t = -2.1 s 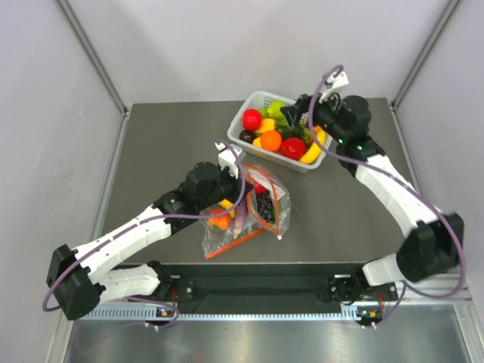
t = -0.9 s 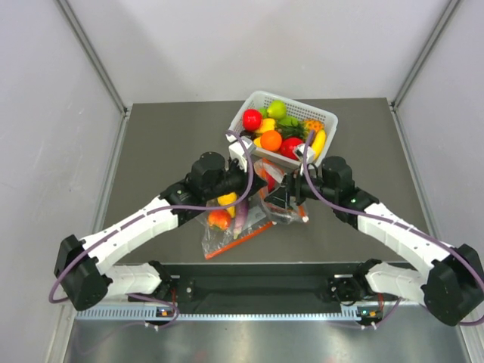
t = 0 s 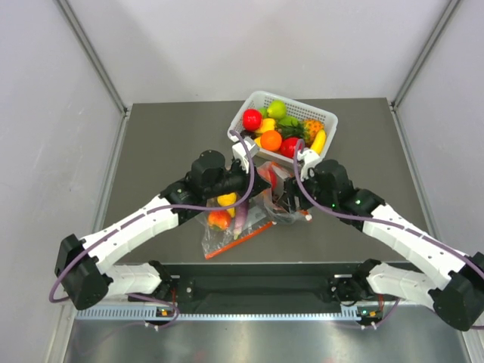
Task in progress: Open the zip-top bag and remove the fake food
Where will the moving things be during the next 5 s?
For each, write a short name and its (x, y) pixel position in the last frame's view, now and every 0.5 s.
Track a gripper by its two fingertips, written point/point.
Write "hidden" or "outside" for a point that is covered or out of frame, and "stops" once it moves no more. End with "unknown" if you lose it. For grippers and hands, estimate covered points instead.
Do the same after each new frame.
clear zip-top bag with orange seal: (281, 194) (281, 196) (279, 198) (280, 199) (283, 200) (285, 202) (283, 203) (277, 202) (271, 204) stops
black grape bunch: (282, 202) hidden hidden hidden (286, 203) (287, 195) (291, 172) (306, 139) (304, 113) (296, 108) (291, 115)
round red fruit: (268, 178) (272, 178) (274, 184) (275, 184) (274, 185) (273, 184) (273, 184) (270, 185) (268, 188) stops
robot's left gripper: (271, 184)/(271, 184) (272, 184)/(272, 184) (273, 186)/(273, 186) (272, 187)/(272, 187) (270, 184)/(270, 184) (271, 188)/(271, 188) (268, 186)/(268, 186) (260, 187)/(260, 187) (252, 191)/(252, 191) stops
robot's right gripper: (278, 201)/(293, 194) (270, 205)/(285, 196) (273, 215)/(287, 206) (278, 215)/(281, 213) (289, 199)/(293, 197) (293, 189)/(297, 187) (296, 167)/(300, 165) (314, 128)/(318, 127) (306, 104)/(309, 104) (295, 103)/(298, 103) (281, 117)/(296, 112)

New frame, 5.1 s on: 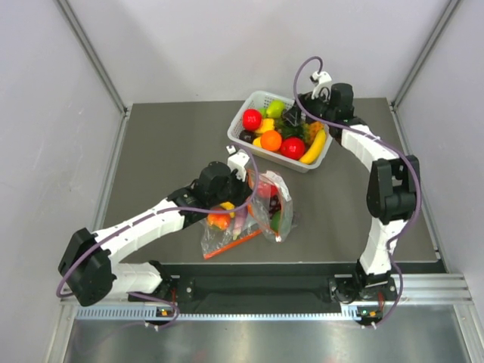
clear zip-top bag with orange seal: (271, 204) (272, 203) (275, 200) (276, 201) (278, 203) stops
green avocado: (278, 220) (278, 219) (280, 216) (280, 217) (282, 219) (282, 221) (282, 222) (280, 222) (278, 221) (287, 213) (311, 188)
round red fruit: (267, 188) (268, 187) (268, 184) (267, 183) (269, 184) (270, 186) (270, 187) (273, 186) (276, 183) stops
robot's left gripper: (252, 191)/(252, 191) (253, 190)/(253, 190) (257, 188)/(257, 188) (258, 187)/(258, 187) (262, 189)/(262, 189) (268, 194)/(268, 194) (267, 196)/(267, 196) (267, 198)/(267, 198) (267, 202)/(267, 202) (267, 199)/(267, 199) (265, 197)/(265, 197)
robot's right gripper: (284, 115)/(299, 109) (300, 112)/(320, 101) (280, 184)/(290, 165) (261, 204)/(271, 193) (271, 208)/(288, 200) (268, 222)/(284, 212) (271, 224)/(287, 214) (273, 226)/(291, 218) (268, 228)/(283, 223) (282, 215)/(299, 210) (302, 198)/(320, 192)

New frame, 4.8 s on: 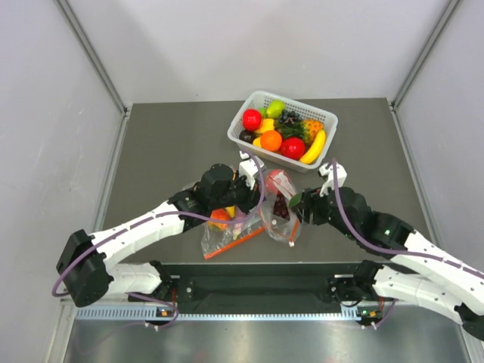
clear zip-top bag with orange seal: (281, 206) (280, 206) (279, 206) (279, 207) (279, 207) (278, 207) (278, 206) (277, 206) (281, 201) (280, 198) (278, 194)
green avocado: (299, 203) (335, 156) (320, 134) (311, 128) (308, 132) stops
robot's right gripper: (295, 205)/(313, 200) (330, 154)/(350, 153) (311, 121)/(327, 119) (298, 128)/(312, 126) (297, 131)/(318, 128) (313, 126)/(340, 122) (290, 185)/(305, 170) (266, 216)/(278, 206) (272, 204)/(291, 199) (266, 203)/(282, 198) (266, 199)/(275, 196)

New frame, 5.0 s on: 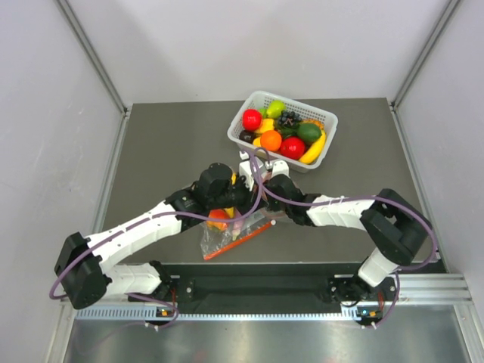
clear zip-top bag with orange seal: (278, 194) (282, 197) (288, 201) (288, 200) (288, 184) (285, 183) (285, 194) (290, 201) (287, 206) (279, 211) (277, 214)
dark red grape bunch: hidden hidden (293, 200) (292, 200) (288, 189) (278, 184) (285, 195) (291, 202) (288, 206) (282, 213) (282, 217)
round red fruit: (269, 179) (277, 180) (286, 181) (285, 181) (291, 164) (286, 166) (291, 177) (297, 184) (297, 188) (287, 196) (284, 200)
robot's left gripper: (268, 204)/(268, 204) (263, 199)/(263, 199) (263, 200)/(263, 200) (256, 197)/(271, 212) (260, 207)/(273, 223) (264, 198)/(279, 210) (274, 208)/(275, 209) (270, 212)/(272, 213) (270, 210)/(271, 210) stops
robot's right gripper: (267, 198)/(273, 196) (280, 203)/(281, 202) (286, 202)/(288, 202) (287, 200)/(289, 200) (280, 184)/(281, 183) (274, 184)/(275, 184) (279, 192)/(280, 192) (292, 194)/(294, 194) (288, 199)/(289, 199) (279, 215)/(280, 214) (278, 215)/(279, 214)

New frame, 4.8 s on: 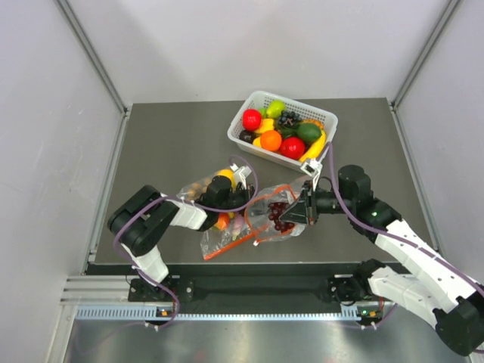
clear zip-top bag with orange seal: (277, 213) (277, 214) (277, 215) (278, 218) (278, 220) (278, 221) (278, 219) (281, 218) (287, 220) (291, 220) (295, 219)
dark red grape bunch: (281, 216) (284, 218) (287, 219) (287, 221) (286, 223) (285, 223) (286, 222) (285, 217) (282, 205) (282, 197) (283, 181)
round red fruit: (284, 199) (286, 202) (288, 204) (287, 207) (286, 208) (285, 208) (284, 208) (283, 209) (286, 216) (289, 219) (294, 215)
robot's left gripper: (270, 209)/(271, 209) (256, 203)/(268, 206) (225, 202)/(245, 206) (239, 194)/(255, 202) (255, 198)/(271, 207) (270, 201)/(275, 204) (270, 200)/(270, 200) (261, 198)/(261, 198) (269, 214)/(269, 214) (268, 214)/(268, 214) (276, 223)/(276, 223)
robot's right gripper: (279, 217)/(280, 216) (277, 216)/(278, 215) (279, 208)/(280, 208) (281, 212)/(282, 212) (281, 216)/(282, 215) (280, 218)/(281, 217) (282, 219)/(282, 218) (285, 220)/(286, 219) (280, 188)/(282, 187) (282, 182)/(283, 182) (282, 166)/(283, 166)

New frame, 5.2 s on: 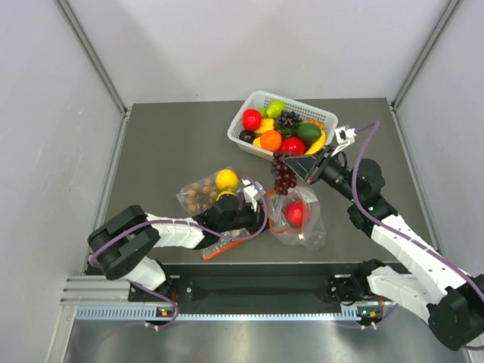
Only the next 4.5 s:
clear zip-top bag with orange seal: (296, 219) (293, 219) (289, 220) (286, 221) (285, 221) (286, 221) (287, 221) (288, 221) (291, 223) (291, 224)
dark red grape bunch: (283, 173) (269, 142) (258, 125) (255, 130) stops
round red fruit: (296, 213) (291, 221) (287, 225) (285, 225) stops
bright red apple: (252, 119) (252, 119) (252, 119) (253, 115) (255, 111) stops
robot's left gripper: (276, 224)/(276, 224) (271, 218)/(271, 218) (266, 218)/(266, 218) (264, 219)/(264, 219) (264, 221)/(264, 221) (264, 221)/(264, 221) (262, 218)/(262, 218) (264, 215)/(264, 215) stops
robot's right gripper: (286, 158)/(287, 157) (278, 120)/(279, 120) (256, 112)/(257, 112) (251, 112)/(252, 111) (240, 127)/(244, 125) (239, 125)/(253, 117) (272, 126)/(290, 118) (290, 189)/(303, 175) (274, 215)/(289, 206) (280, 218)/(297, 211)

